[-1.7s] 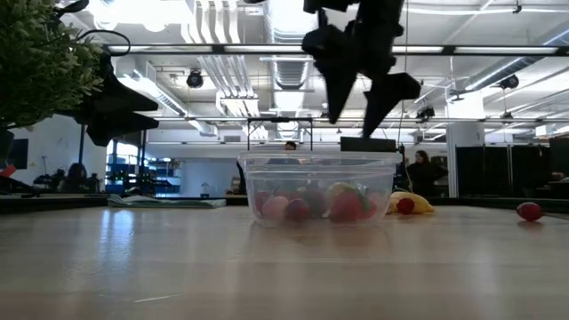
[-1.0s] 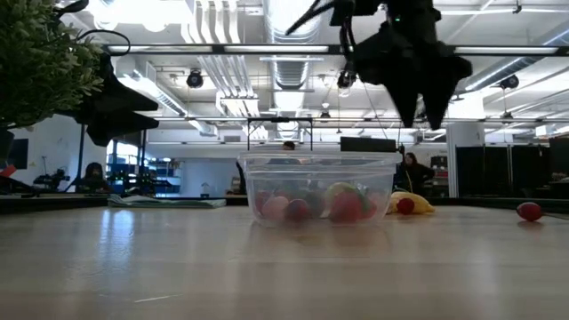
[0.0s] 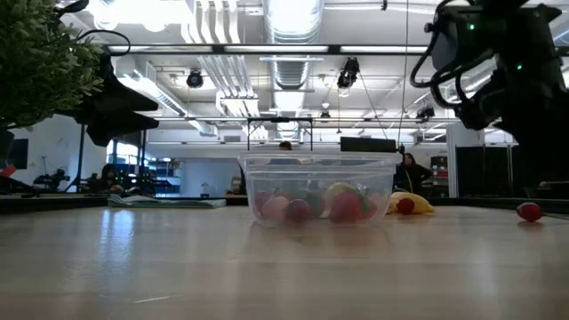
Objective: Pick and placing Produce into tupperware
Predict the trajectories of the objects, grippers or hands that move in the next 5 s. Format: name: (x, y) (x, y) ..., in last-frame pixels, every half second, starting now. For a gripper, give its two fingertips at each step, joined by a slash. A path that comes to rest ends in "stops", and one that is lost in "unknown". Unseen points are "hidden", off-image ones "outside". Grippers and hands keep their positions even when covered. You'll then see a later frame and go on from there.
red grape: (530, 212) (530, 212) (530, 212) (532, 212) (533, 212) (532, 212) (429, 125) (329, 127) hidden hidden hidden
robot's right gripper: (549, 178)/(566, 178) (512, 189)/(536, 190) (511, 204)/(534, 204) (515, 216)/(536, 215) (526, 216)/(540, 217) (527, 216)/(536, 216) (421, 127)/(429, 136) (323, 120)/(336, 131) (358, 125)/(380, 133) (403, 178)/(433, 179) (397, 199)/(429, 201)

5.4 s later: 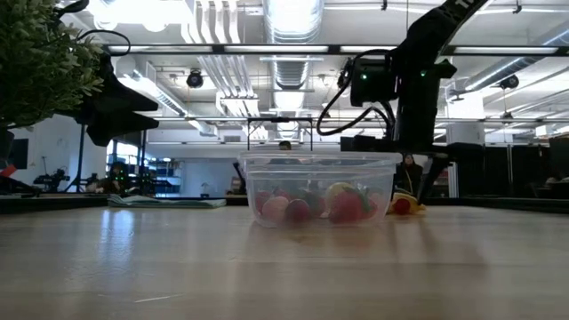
red grape: (402, 206) (403, 206) (404, 206) (401, 201) (379, 172) (340, 123) (323, 147) (317, 197) (316, 207) stops
robot's right gripper: (393, 200)/(418, 203) (389, 197)/(413, 201) (399, 212)/(419, 213) (398, 210)/(413, 211) (391, 196)/(403, 197) (328, 121)/(338, 127) (326, 141)/(349, 153) (391, 142)/(416, 140) (381, 173)/(405, 173) (391, 193)/(416, 193) (388, 196)/(412, 196)

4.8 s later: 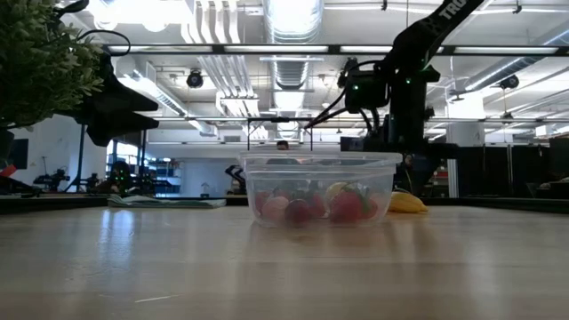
yellow toy banana bunch: (404, 203) (404, 203) (404, 203) (404, 203) (404, 203) (404, 203) (404, 203) (394, 195) (377, 182) (353, 159) (317, 124)
robot's right gripper: (389, 198)/(414, 198) (373, 193)/(397, 195) (368, 194)/(398, 196) (375, 207)/(403, 207) (382, 208)/(404, 207) (379, 206)/(401, 206) (384, 203)/(404, 202) (389, 205)/(405, 204) (380, 199)/(395, 199) (349, 153)/(362, 157) (302, 115)/(319, 128)

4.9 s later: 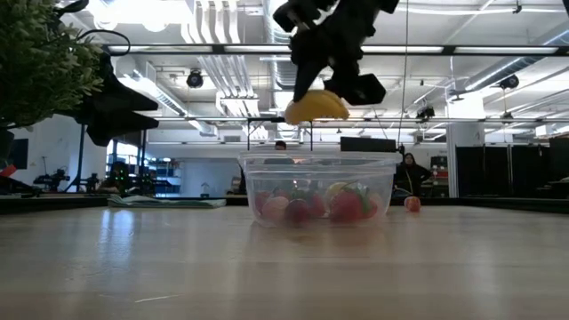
yellow toy banana bunch: (317, 107) (318, 193) (324, 198) stops
small pink toy fruit: (375, 202) (375, 202) (375, 202) (375, 202) (375, 202) (375, 202) hidden hidden (385, 148) (345, 134) (325, 158)
robot's right gripper: (301, 102)/(316, 115) (297, 125)/(324, 140) (374, 143)/(391, 145) (394, 183)/(391, 183) (384, 200)/(378, 196) (385, 208)/(379, 203) (379, 208)/(377, 205) (378, 207)/(377, 206) (384, 153)/(385, 154) (343, 117)/(346, 124) (321, 118)/(332, 129)

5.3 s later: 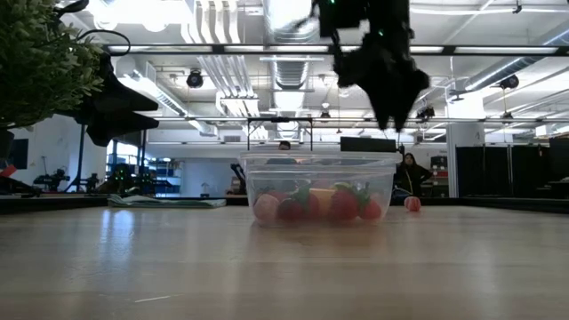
robot's right gripper: (383, 129)/(397, 130) (433, 174)/(449, 172) (415, 188)/(433, 186) (404, 187)/(425, 186) (403, 187)/(425, 187) (406, 189)/(430, 190) (406, 198)/(430, 200) (410, 209)/(434, 210) stops

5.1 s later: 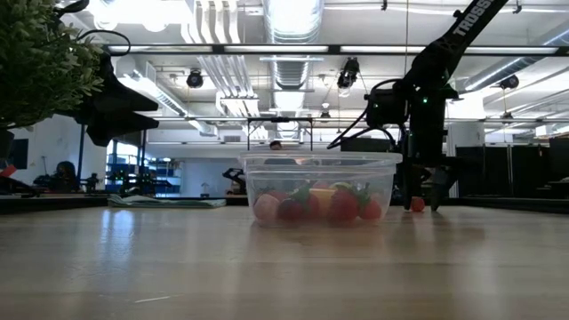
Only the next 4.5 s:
pinkish red toy apple: (416, 204) (416, 203) (400, 175) (366, 123) (352, 146) (354, 179) stops
robot's right gripper: (409, 210)/(433, 210) (413, 210)/(428, 211) (402, 194)/(411, 196) (358, 117)/(366, 126) (335, 116)/(342, 135) (348, 148)/(369, 154) (332, 177)/(356, 183) (326, 191)/(350, 194) (327, 205)/(351, 205) (329, 206)/(350, 206)

